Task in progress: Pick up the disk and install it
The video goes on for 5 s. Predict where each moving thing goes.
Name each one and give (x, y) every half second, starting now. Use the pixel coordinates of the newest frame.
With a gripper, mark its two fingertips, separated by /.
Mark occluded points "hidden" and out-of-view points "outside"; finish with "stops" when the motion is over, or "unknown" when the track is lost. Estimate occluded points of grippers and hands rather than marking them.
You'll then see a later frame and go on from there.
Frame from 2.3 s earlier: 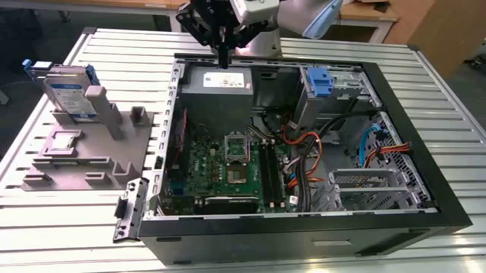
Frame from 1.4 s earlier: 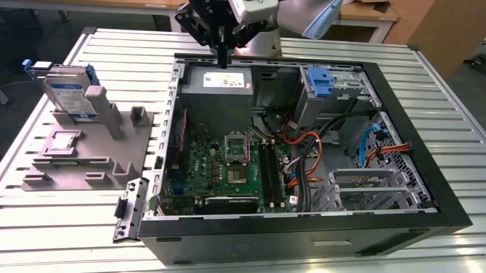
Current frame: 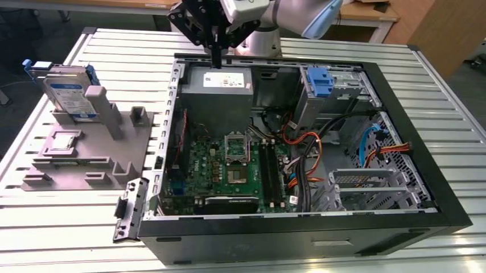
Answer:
gripper: (219, 66)/(218, 66) (213, 66)/(212, 66) (207, 65)/(207, 65) (203, 65)/(202, 65) (196, 64)/(196, 64) (191, 64)/(190, 64) (186, 64)/(185, 64) (179, 62)/(178, 62) (174, 61)/(173, 61) (172, 60)/(172, 60) (172, 54)/(172, 54)

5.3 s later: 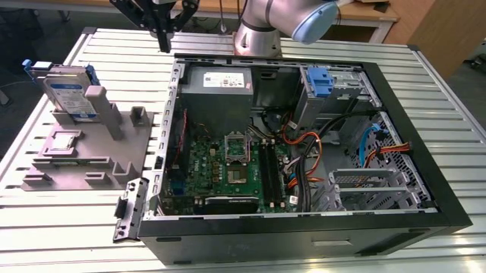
gripper: (169, 51)/(169, 51) (157, 49)/(157, 49) (144, 48)/(143, 48) (131, 47)/(131, 47) (121, 46)/(121, 46) (110, 46)/(109, 46) (97, 46)/(96, 46) (93, 46)/(93, 46) (93, 46)/(93, 46) (92, 46)/(91, 46) (81, 46)/(81, 46)

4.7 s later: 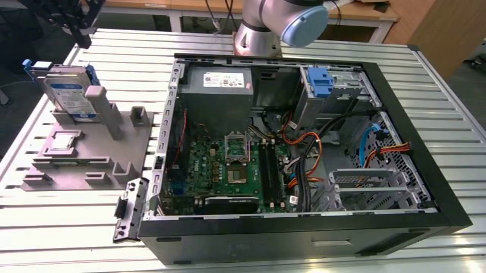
gripper: (89, 46)/(88, 46) (75, 46)/(75, 46) (62, 46)/(61, 46) (48, 46)/(47, 46) (34, 46)/(33, 46) stops

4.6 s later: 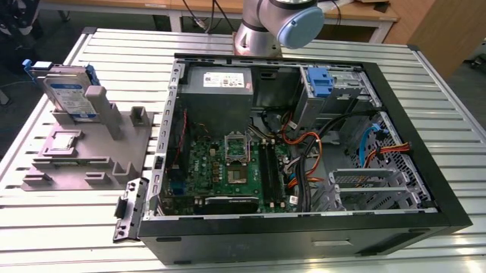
gripper: (30, 47)/(30, 47) (30, 47)/(30, 47) (30, 47)/(29, 47) (32, 47)/(26, 48) (32, 47)/(26, 48) (34, 47)/(23, 49) (33, 47)/(23, 50) (33, 47)/(23, 50) (37, 46)/(19, 52) stops

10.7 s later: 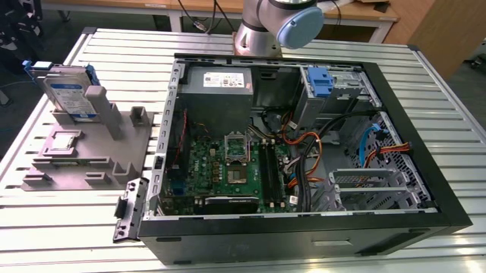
gripper: (39, 50)/(26, 59) (39, 50)/(26, 59) (39, 50)/(26, 59) (39, 50)/(26, 59) (39, 50)/(26, 59) (39, 51)/(28, 61) (41, 54)/(30, 63) (43, 54)/(33, 63) (43, 54)/(34, 64) (44, 56)/(35, 66) (46, 57)/(36, 72)

